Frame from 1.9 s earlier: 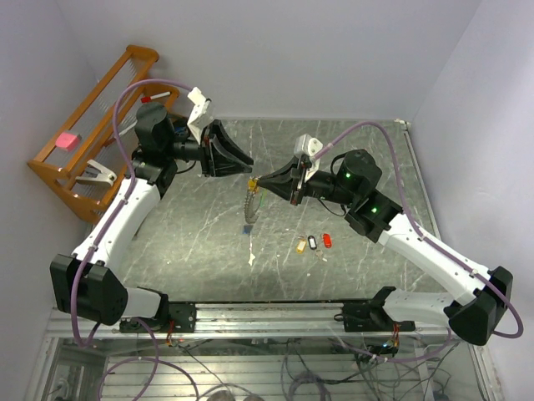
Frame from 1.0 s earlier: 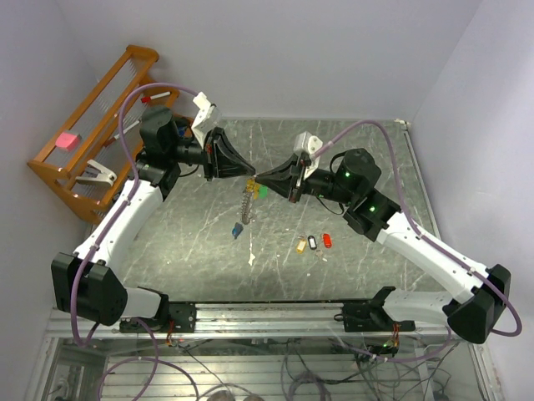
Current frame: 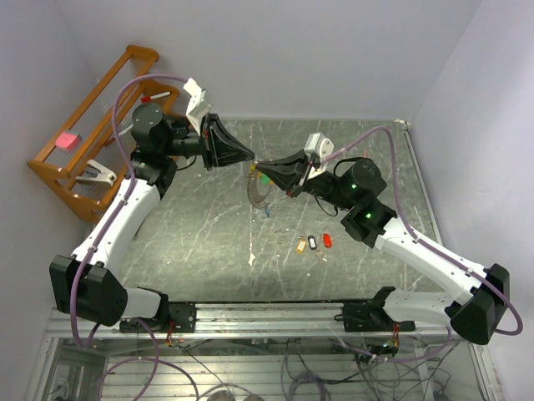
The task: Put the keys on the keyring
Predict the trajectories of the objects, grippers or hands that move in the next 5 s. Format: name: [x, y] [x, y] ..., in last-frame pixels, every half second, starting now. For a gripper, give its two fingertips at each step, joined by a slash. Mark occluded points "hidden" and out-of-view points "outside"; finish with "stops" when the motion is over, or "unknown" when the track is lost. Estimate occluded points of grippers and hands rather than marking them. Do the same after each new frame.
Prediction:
large metal keyring with colored key tags: [259, 185] [256, 182] [255, 180] [261, 180] [257, 183] [255, 182] [251, 182] [247, 185] [247, 189] [250, 192] [247, 194]
robot's left gripper: [254, 155]/[254, 155] [249, 149]/[249, 151] [252, 158]/[252, 160] [252, 159]/[252, 162] [253, 155]/[253, 158] [253, 158]/[253, 158] [253, 158]/[253, 158] [251, 163]/[251, 163] [247, 164]/[247, 164] stops
robot's right gripper: [257, 164]/[257, 163] [257, 162]/[258, 161] [255, 162]/[256, 161] [255, 160]/[256, 159] [256, 158]/[257, 157] [256, 159]/[256, 158] [256, 159]/[256, 158] [256, 166]/[259, 159] [257, 165]/[260, 158] [249, 164]/[250, 161] [250, 179]/[251, 177]

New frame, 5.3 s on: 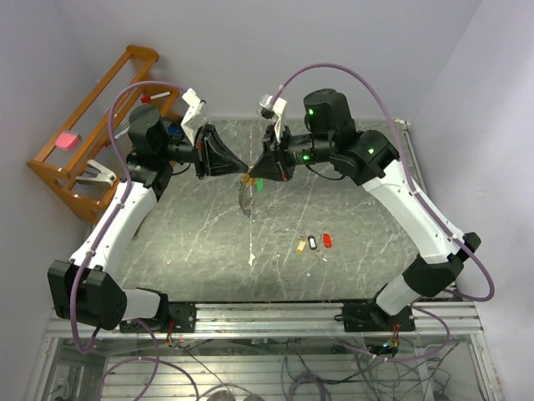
robot's right gripper: [250, 174]/[250, 172] [250, 172]/[250, 171] [247, 176]/[247, 175] [246, 178]/[246, 177] [246, 178]/[246, 177] [248, 165]/[250, 162] [247, 174]/[249, 169] [247, 174]/[248, 172] [247, 176]/[248, 174] [248, 184]/[248, 183] [258, 170]/[258, 169]

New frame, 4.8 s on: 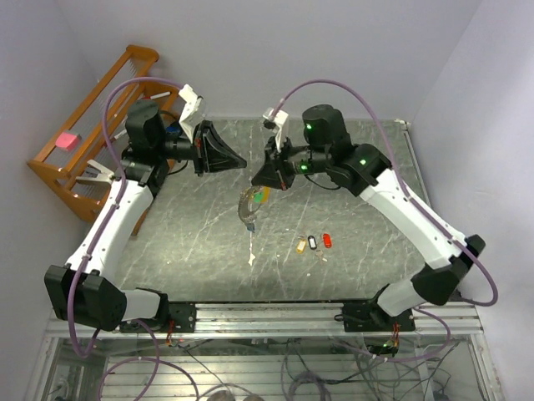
large metal keyring with colored key tags: [250, 206] [253, 196] [256, 186] [258, 186] [260, 204] [260, 199] [258, 200] [257, 203] [256, 205] [255, 209] [258, 209]
robot's left gripper: [246, 163]/[246, 163] [244, 151]/[245, 153] [245, 151]/[245, 154] [242, 179]/[241, 188] [244, 180]/[242, 192] [257, 188]/[252, 202] [262, 186]/[259, 198] [262, 190]/[257, 204] [255, 177]/[253, 193] [264, 193]/[257, 209] [256, 195]/[256, 195]
robot's right gripper: [252, 181]/[252, 180] [260, 165]/[260, 164] [258, 160]/[259, 160] [268, 154]/[268, 153] [263, 177]/[263, 176] [261, 177]/[261, 177] [257, 176]/[257, 175] [256, 179]/[255, 178] [256, 183]/[256, 182] stops

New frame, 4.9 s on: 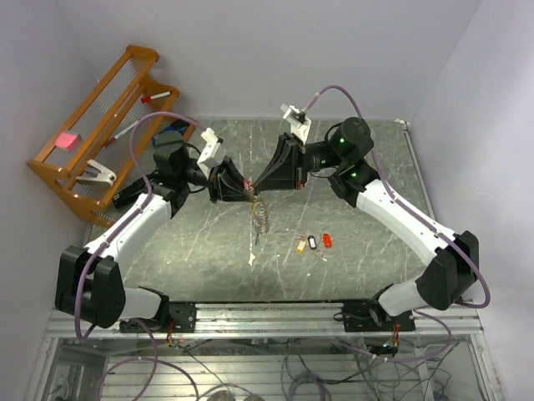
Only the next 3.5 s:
large metal keyring with colored key tags: [259, 211] [251, 191] [244, 182] [245, 172] [231, 166] [222, 158] hidden hidden
robot's left gripper: [258, 196]/[258, 198] [248, 190]/[248, 190] [234, 178]/[234, 178] [238, 175]/[238, 175] [226, 166]/[226, 166] [210, 159]/[210, 159] [219, 155]/[219, 155] [241, 153]/[251, 167]
robot's right gripper: [254, 187]/[253, 186] [255, 181]/[253, 175] [269, 169]/[275, 150] [278, 164]/[298, 153] [286, 168]/[311, 162] [284, 175]/[309, 170] stops

